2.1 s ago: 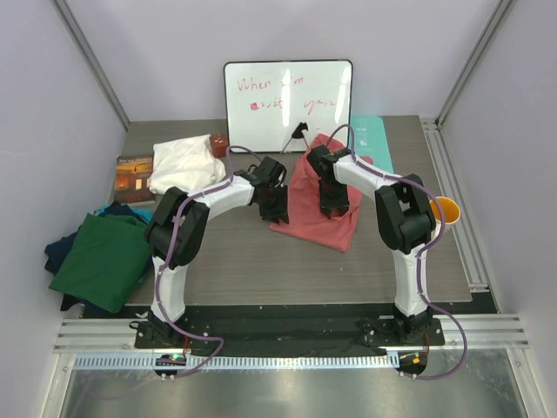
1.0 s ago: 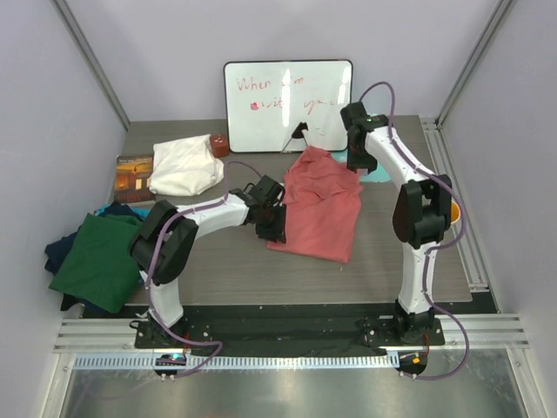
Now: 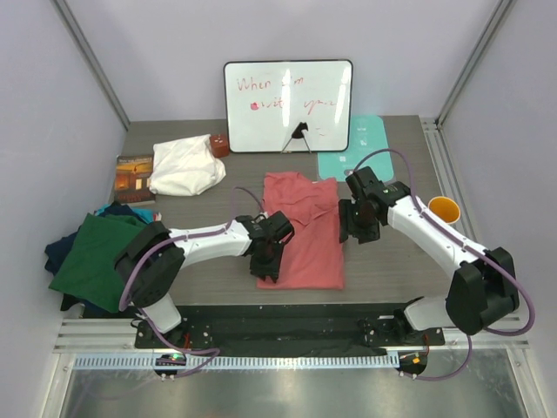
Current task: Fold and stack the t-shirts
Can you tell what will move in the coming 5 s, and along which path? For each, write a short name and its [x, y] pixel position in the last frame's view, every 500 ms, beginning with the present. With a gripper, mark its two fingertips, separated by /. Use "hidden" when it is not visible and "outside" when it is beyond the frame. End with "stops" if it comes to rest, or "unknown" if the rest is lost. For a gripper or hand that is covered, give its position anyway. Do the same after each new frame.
coral red t-shirt: [302, 232] [299, 233] [298, 233] [298, 233] [299, 234] [298, 233] [295, 217] [298, 200] [302, 194] [307, 192] [309, 190]
robot's left gripper: [266, 279]/[275, 280] [250, 258]/[268, 259] [239, 276]/[254, 275] [250, 282]/[264, 279] [260, 281]/[270, 278] [258, 280]/[258, 280] [259, 246]/[259, 246] [264, 194]/[264, 194] [278, 167]/[279, 167] [288, 169]/[289, 169] [281, 166]/[295, 163]
robot's right gripper: [341, 241]/[358, 241] [333, 262]/[352, 264] [328, 274]/[345, 276] [324, 282]/[340, 286] [321, 286]/[334, 290] [329, 290]/[329, 290] [322, 258]/[322, 258] [327, 209]/[328, 209] [331, 187]/[331, 187] [339, 183]/[339, 183] [336, 173]/[345, 177]

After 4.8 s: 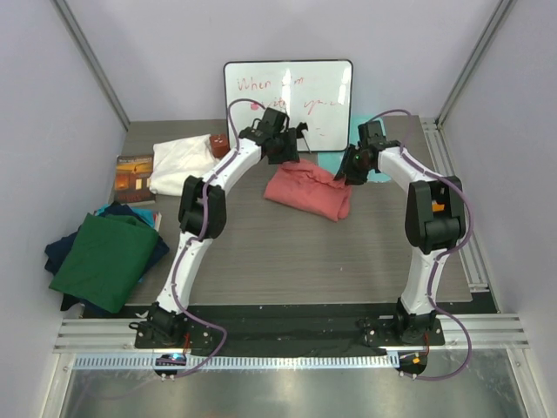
coral red t-shirt: [309, 190] [308, 191] [308, 191] [309, 193] [308, 206] [303, 229] [301, 231] [293, 227] [285, 221] [285, 222] [288, 225]
robot's left gripper: [285, 162]/[299, 160] [267, 179]/[280, 176] [273, 172]/[287, 170] [292, 189]/[305, 189] [296, 217]/[308, 219] [285, 237]/[299, 240] [288, 221]/[303, 223] [264, 221]/[278, 222] [255, 216]/[269, 216] [234, 217]/[249, 217] [233, 212]/[248, 212]
robot's right gripper: [335, 179]/[344, 183] [342, 156]/[351, 162] [340, 148]/[347, 154] [326, 174]/[333, 179] [321, 170]/[328, 174] [324, 166]/[331, 170] [313, 196]/[321, 199] [305, 218]/[311, 220] [297, 206]/[303, 208] [299, 210]/[304, 212] [305, 214]/[312, 216]

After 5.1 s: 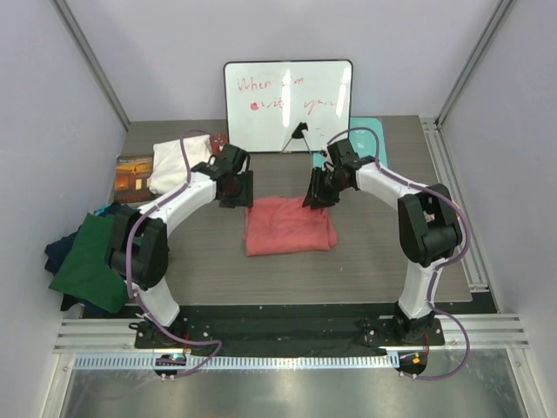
coral red t-shirt: [289, 226] [289, 225] [290, 223] [289, 218] [290, 219] [290, 219] [290, 219] [292, 220] [298, 221] [294, 224] [253, 211]
robot's left gripper: [236, 206]/[250, 206] [246, 204]/[260, 203] [249, 205]/[262, 204] [243, 201]/[256, 200] [226, 212]/[240, 210] [240, 214]/[254, 208] [255, 224]/[266, 215] [263, 227]/[273, 218] [281, 233]/[285, 230] [273, 230]/[274, 229] [233, 218]/[235, 217]
robot's right gripper: [304, 205]/[311, 207] [306, 203]/[313, 205] [315, 199]/[321, 201] [318, 196]/[323, 198] [323, 198]/[333, 201] [319, 183]/[330, 186] [287, 215]/[297, 217] [287, 216]/[296, 218] [287, 216]/[296, 218] [292, 217]/[301, 219] [323, 201]/[333, 205]

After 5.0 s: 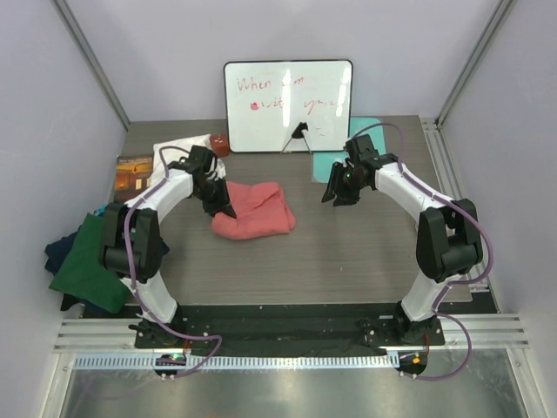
coral red t-shirt: [252, 211] [215, 212] [177, 214] [140, 216] [111, 220] [92, 227] [98, 237] [102, 243] stops
robot's left gripper: [233, 218]/[235, 217] [199, 217]/[201, 217] [158, 213]/[161, 212] [134, 222]/[136, 221] [107, 219]/[110, 217] [98, 242]/[100, 239] [101, 252]/[115, 235] [90, 245]/[107, 221] [77, 209]/[88, 189] [113, 252]/[126, 235] [93, 221]/[105, 201]
robot's right gripper: [323, 201]/[333, 205] [320, 205]/[330, 209] [315, 210]/[325, 214] [312, 215]/[321, 219] [310, 215]/[319, 220] [309, 218]/[318, 223] stops

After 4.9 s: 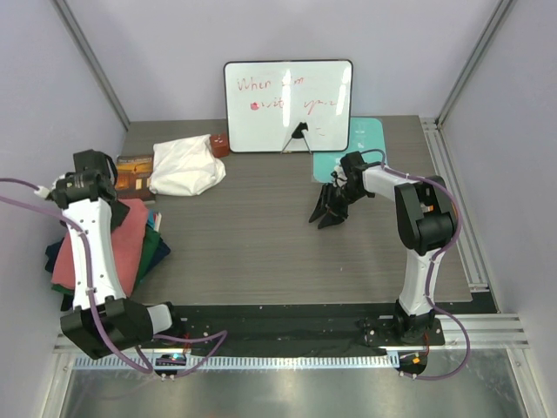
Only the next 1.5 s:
robot's left gripper: [103, 244]/[117, 226] [154, 208]/[174, 195] [209, 219]/[231, 214] unknown
robot's right gripper: [311, 221]/[318, 227] [309, 220]/[318, 225] [306, 214]/[315, 216] unknown

